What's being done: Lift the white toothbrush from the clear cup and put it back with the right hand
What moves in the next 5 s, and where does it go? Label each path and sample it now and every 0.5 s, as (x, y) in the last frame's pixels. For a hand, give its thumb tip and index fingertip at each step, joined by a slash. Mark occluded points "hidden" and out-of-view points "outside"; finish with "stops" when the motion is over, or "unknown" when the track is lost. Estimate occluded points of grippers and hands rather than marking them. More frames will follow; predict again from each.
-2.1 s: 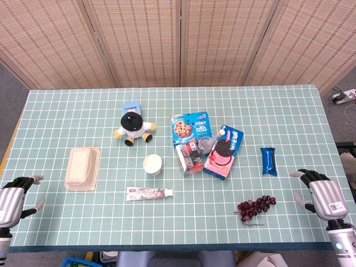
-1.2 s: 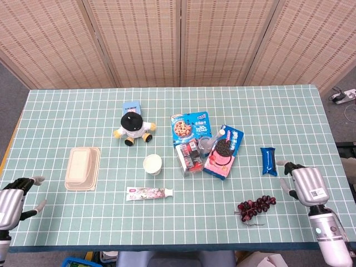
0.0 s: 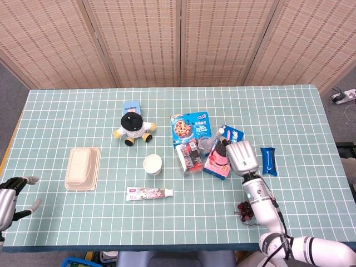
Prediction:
white-capped translucent toothbrush tube: (212, 140) (211, 137) (210, 136) (211, 137) (210, 137) (209, 135) (206, 135) (203, 136) (201, 139) stops
left hand: (39, 200)/(38, 179) (38, 200)/(37, 179) (37, 200)/(36, 179) (38, 200)/(36, 180) (35, 199)/(33, 179) (30, 199)/(26, 179) stops
right hand: (226, 157)/(219, 137) (221, 156)/(214, 133) (220, 157)/(213, 135) (227, 159)/(221, 138) (224, 156)/(218, 127) (219, 154)/(214, 125) (216, 151)/(210, 124) (212, 151)/(205, 125) (209, 153)/(200, 127) (212, 152)/(204, 127) (216, 154)/(212, 125)

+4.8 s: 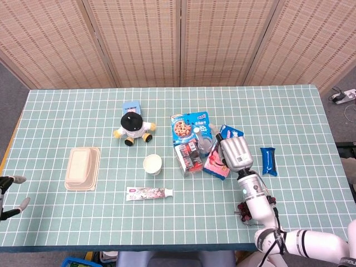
white-capped translucent toothbrush tube: (201, 141) (201, 141) (201, 141) (201, 141) (201, 141) (201, 141) (204, 145) (205, 146) (205, 146) (198, 152) (196, 158)
right hand: (216, 149)/(210, 125) (216, 161)/(215, 125) (209, 155)/(210, 127) (202, 150)/(205, 129) (198, 148)/(201, 129) (194, 147)/(199, 134) (197, 140)/(200, 137) (199, 141)/(202, 139) (200, 140)/(204, 139) (194, 142)/(199, 143) (189, 151)/(195, 151)

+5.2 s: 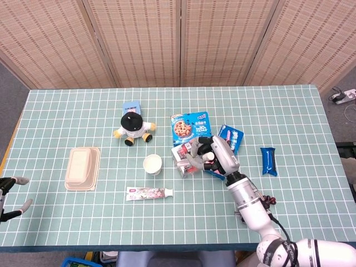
white-capped translucent toothbrush tube: (195, 160) (199, 169) (199, 166) (210, 166) (208, 166) (210, 168) (208, 172) (209, 175) (213, 174) (212, 175) (219, 169)
right hand: (187, 155)/(193, 154) (194, 162)/(199, 162) (193, 162)/(198, 162) (202, 160)/(207, 160) (201, 163)/(206, 162) (202, 165)/(207, 164) (199, 169)/(205, 168) (201, 173)/(207, 172) (204, 172)/(210, 172) (204, 170)/(210, 170) (209, 167)/(214, 167)

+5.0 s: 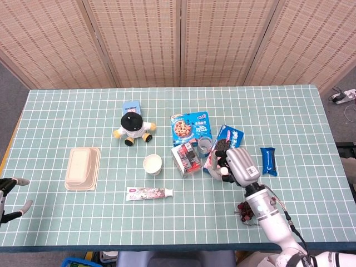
white-capped translucent toothbrush tube: (219, 169) (214, 153) (214, 141) (213, 140) (214, 142) (213, 144) (212, 145) (215, 146) stops
left hand: (31, 201)/(29, 182) (32, 201)/(29, 182) (33, 201)/(30, 182) (33, 202)/(30, 183) (33, 203)/(30, 183) (32, 203)/(30, 183) (33, 203)/(31, 183) (34, 203)/(31, 183) (35, 203)/(33, 183) (36, 202)/(35, 183) (38, 202)/(37, 183)
right hand: (209, 167)/(214, 167) (206, 148)/(212, 148) (208, 134)/(213, 135) (208, 132)/(213, 133) (208, 134)/(213, 135) (208, 138)/(213, 137) (208, 138)/(213, 137) (211, 144)/(215, 120) (223, 148)/(227, 116) (249, 164)/(250, 135) (277, 180)/(280, 157)

